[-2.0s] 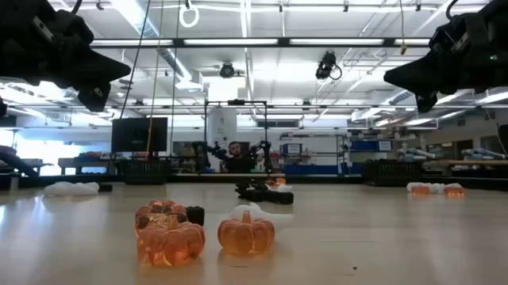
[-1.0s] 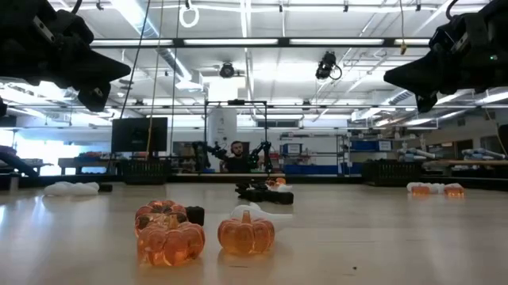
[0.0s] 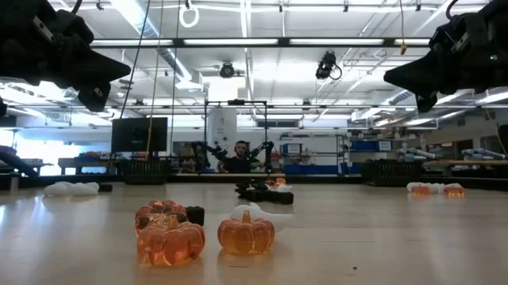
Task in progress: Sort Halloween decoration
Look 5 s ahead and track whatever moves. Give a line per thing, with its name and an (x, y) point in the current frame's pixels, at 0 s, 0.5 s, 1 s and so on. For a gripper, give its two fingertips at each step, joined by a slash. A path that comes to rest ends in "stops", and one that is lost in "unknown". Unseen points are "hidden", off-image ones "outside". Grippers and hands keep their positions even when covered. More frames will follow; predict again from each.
robot's left gripper: (129, 71)/(129, 70) outside (152, 41)/(152, 36) (163, 95)/(170, 86) (159, 141)/(169, 135) (127, 157)/(139, 154) (129, 138)/(141, 135) (168, 126)/(177, 122) (164, 157)/(173, 155) (141, 152)/(150, 150) (206, 134)/(211, 129)
robot's right gripper: (385, 78)/(384, 81) (389, 41)/(389, 46) (371, 33)/(370, 38) (313, 43)/(314, 47) (295, 90)/(297, 93) (286, 101)/(288, 103) (288, 102)/(291, 104) (300, 114)/(302, 116) (298, 114)/(301, 116) (298, 116)/(301, 118) (312, 133)/(315, 135)

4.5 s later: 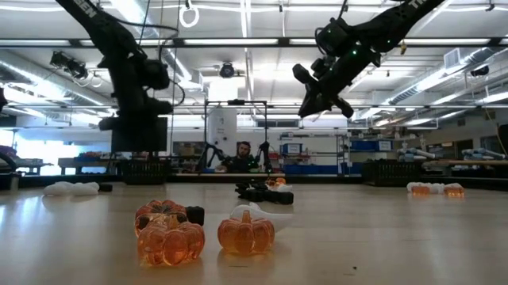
black toy spider: (251, 185) (251, 185) (251, 185) (251, 185) (251, 185) (251, 185) (251, 185) (251, 185) (234, 165) (157, 150) hidden
robot's left gripper: (141, 152)/(150, 150) (206, 134)/(211, 129) (241, 138)/(245, 132) (247, 146)/(248, 144) (254, 169)/(255, 169) (256, 180)/(256, 180) (256, 180)/(256, 180) (251, 184)/(251, 185) (233, 168)/(234, 168) (167, 146)/(168, 146) (130, 161)/(138, 162)
robot's right gripper: (298, 116)/(301, 118) (312, 133)/(315, 135) (310, 123)/(314, 126) (314, 126)/(326, 129) (320, 129)/(332, 133) (322, 130)/(335, 134) (323, 130)/(335, 134) (320, 129)/(333, 133) (319, 128)/(332, 132) stops

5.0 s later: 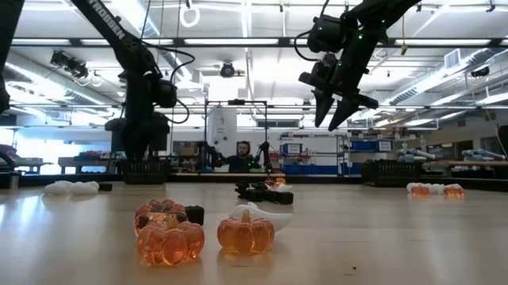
black plastic basket: (145, 172) (139, 171) stops
robot's left gripper: (130, 161)/(138, 162) (133, 170)/(142, 171) (160, 136)/(167, 135) (218, 120)/(221, 118) (255, 139)/(257, 136) (261, 173)/(268, 170) (261, 181)/(272, 178) (249, 185)/(259, 184) (252, 172)/(255, 170) (262, 173)/(260, 175) (255, 187)/(253, 187)
robot's right gripper: (316, 127)/(329, 131) (316, 127)/(329, 131) (325, 129)/(340, 133) (312, 122)/(325, 126) (315, 124)/(328, 128) (332, 130)/(345, 133) (335, 132)/(349, 135) (336, 134)/(349, 136) (338, 135)/(350, 138) (336, 135)/(349, 138) (332, 134)/(345, 138)

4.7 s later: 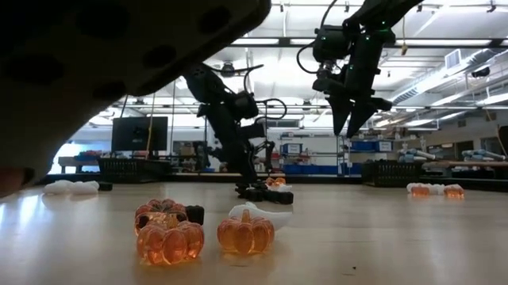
robot's left gripper: (258, 181)/(256, 183) (249, 189)/(247, 189) (236, 163)/(235, 160) (265, 170)/(262, 171) (260, 180)/(257, 180) (263, 185)/(260, 185) (248, 183)/(248, 182) (211, 143)/(211, 143) (268, 150)/(265, 146) (284, 181)/(280, 182) (281, 191)/(280, 192)
robot's right gripper: (335, 135)/(348, 138) (332, 134)/(344, 138) (331, 133)/(344, 138) (329, 132)/(342, 137) (327, 131)/(342, 136) (325, 128)/(340, 134) (325, 127)/(340, 134) (324, 129)/(340, 134) (326, 122)/(342, 127) (348, 104)/(369, 111) (351, 99)/(374, 107)

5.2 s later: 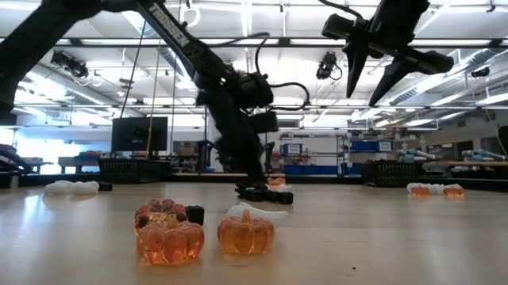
black toy spider: (260, 185) (204, 171) (148, 158) hidden hidden hidden hidden hidden hidden hidden hidden
black toy bat: (102, 188) (102, 188) (102, 188) (102, 188) (102, 188) (102, 188) (102, 188) (104, 187) (122, 177) (152, 142) hidden
robot's left gripper: (263, 185)/(263, 185) (197, 135)/(198, 135) (143, 155)/(146, 155) (141, 158)/(149, 158) (154, 122)/(162, 119) (137, 118)/(149, 111) (98, 168)/(102, 167) (97, 190)/(98, 189) (118, 182)/(118, 182) (149, 138)/(152, 137) (120, 154)/(131, 154)
robot's right gripper: (348, 99)/(371, 107) (329, 101)/(348, 108) (318, 99)/(335, 107) (315, 97)/(332, 106) (310, 96)/(324, 105) (294, 78)/(306, 90) (304, 88)/(319, 101) (301, 85)/(317, 98) (303, 76)/(320, 91) (304, 75)/(321, 90) (269, 98)/(284, 114)

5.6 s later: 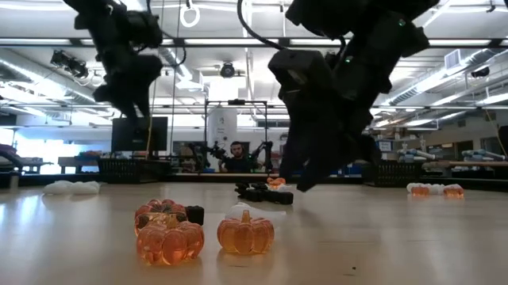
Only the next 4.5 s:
black toy bat: (277, 197) (279, 197) (245, 116) (229, 53) (222, 44) (216, 47) (193, 71) (158, 111) (130, 142) hidden
robot's left gripper: (137, 123)/(148, 116) (159, 104)/(163, 93) (171, 83)/(171, 69) (204, 46)/(201, 24) (227, 52)/(229, 29) (228, 41)/(228, 38) (63, 96)/(62, 93) (112, 120)/(113, 120) (133, 143)/(141, 141) (140, 139)/(153, 134)
robot's right gripper: (282, 182)/(300, 194) (278, 201)/(288, 207) (245, 108)/(246, 108) (233, 46)/(233, 46) (230, 37)/(230, 37) (228, 33)/(229, 35) (237, 53)/(248, 70) (242, 67)/(254, 83) (276, 103)/(291, 116) (450, 138)/(475, 145)

